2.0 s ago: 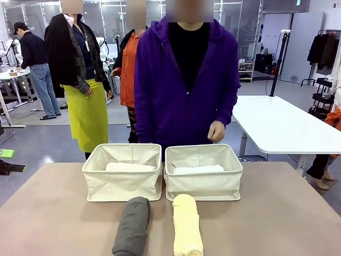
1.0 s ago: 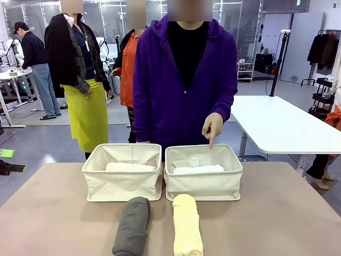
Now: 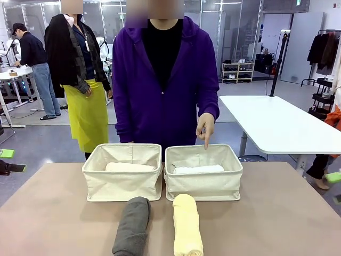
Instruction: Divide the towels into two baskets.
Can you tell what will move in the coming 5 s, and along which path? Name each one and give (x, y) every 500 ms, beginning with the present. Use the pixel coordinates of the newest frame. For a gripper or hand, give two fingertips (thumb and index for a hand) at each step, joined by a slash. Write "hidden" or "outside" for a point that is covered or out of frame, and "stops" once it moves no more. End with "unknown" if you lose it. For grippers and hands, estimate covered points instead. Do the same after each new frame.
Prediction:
rolled yellow towel: (188, 227) (188, 227) (188, 227) (188, 227) (188, 227) (188, 227) (186, 227) (186, 227) (196, 215) (209, 201) (211, 194)
hand on the right: (197, 135)/(206, 149) (196, 135)/(204, 149) (196, 135)/(204, 150) (197, 136)/(205, 150) (197, 136)/(205, 148) (197, 136)/(204, 144) stops
robot's right gripper: (339, 201)/(332, 180) (278, 194)/(263, 176) (234, 211)/(213, 197) (219, 218)/(196, 206) (203, 220)/(180, 209) (199, 228)/(175, 219) (189, 229)/(175, 225) (187, 228)/(176, 225) (191, 216)/(180, 215) (205, 196)/(198, 203) (206, 201)/(198, 206)

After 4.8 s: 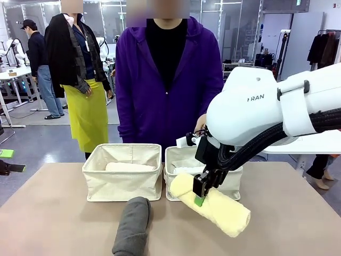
rolled yellow towel: (210, 204) (212, 179) (207, 156) (203, 150) (203, 155) (203, 161) (204, 163) stops
robot's right gripper: (207, 200)/(198, 205) (208, 187)/(202, 195) (199, 149)/(201, 157) (195, 148)/(196, 155) (195, 150)/(197, 157) (196, 159)/(198, 165) (197, 155)/(200, 168) (197, 153)/(200, 167) (197, 153)/(201, 167) stops

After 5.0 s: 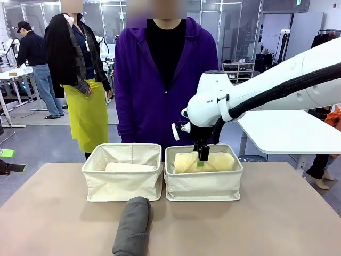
rolled yellow towel: (205, 163) (202, 173) stops
hand on the left: outside outside outside outside outside outside outside (153, 153)/(149, 159) (147, 153)/(143, 159) (141, 153)/(137, 159) (138, 153)/(134, 159)
hand on the right: outside outside outside outside (199, 153)/(204, 159) (202, 146)/(206, 153) (201, 127)/(207, 138) (197, 132)/(206, 146) (195, 131)/(205, 146) stops
robot's left gripper: (15, 156)/(25, 168) (15, 156)/(25, 168) (15, 156)/(25, 168) (15, 156)/(25, 168) (15, 156)/(25, 168) (15, 156)/(25, 168) (15, 156)/(25, 168) (15, 156)/(25, 168) (15, 156)/(25, 168) (47, 160)/(50, 175) (95, 179)/(85, 194)
robot's right gripper: (196, 151)/(200, 164) (201, 135)/(204, 145) (237, 132)/(239, 129) (288, 159)/(295, 148) (332, 181)/outside (333, 185)/outside stops

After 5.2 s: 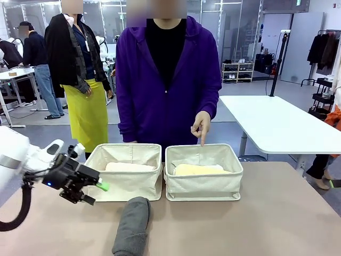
rolled dark gray towel: (132, 228) (132, 228) (132, 228) (132, 228) (135, 229) (137, 231) (140, 233) (141, 233) (141, 220) (142, 216) (150, 192)
robot's left gripper: (108, 189)/(95, 201) (113, 191)/(99, 203) (114, 196)/(100, 208) (127, 203)/(111, 215) (141, 208)/(124, 220) (150, 215)/(133, 224) (149, 221)/(141, 224) (150, 222)/(142, 224) (151, 208)/(143, 206) (158, 201)/(149, 199) (163, 187)/(156, 181)

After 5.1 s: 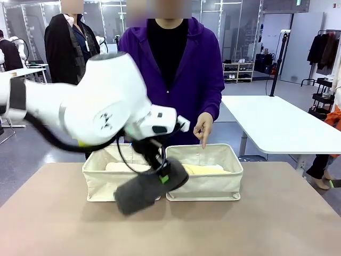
rolled dark gray towel: (151, 186) (191, 153) (203, 148) (204, 148) (207, 157) stops
hand on the right: (194, 133)/(204, 149) (193, 133)/(201, 145) (188, 131)/(197, 137) (192, 133)/(199, 140) (201, 152)/(206, 158) outside outside outside outside outside outside
robot's left gripper: (167, 176)/(161, 169) (202, 150)/(199, 144) (214, 147)/(212, 140) (212, 148)/(210, 134) (216, 148)/(214, 131) (190, 147)/(187, 129) (161, 150)/(157, 132) (167, 153)/(163, 135) (167, 151)/(163, 133) (109, 131)/(99, 132) outside

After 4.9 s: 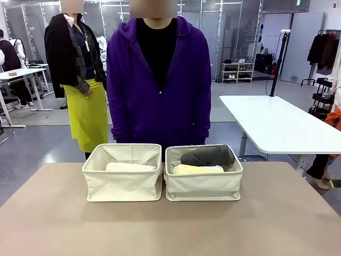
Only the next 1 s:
robot's left gripper: (2, 137)/(5, 158) outside outside

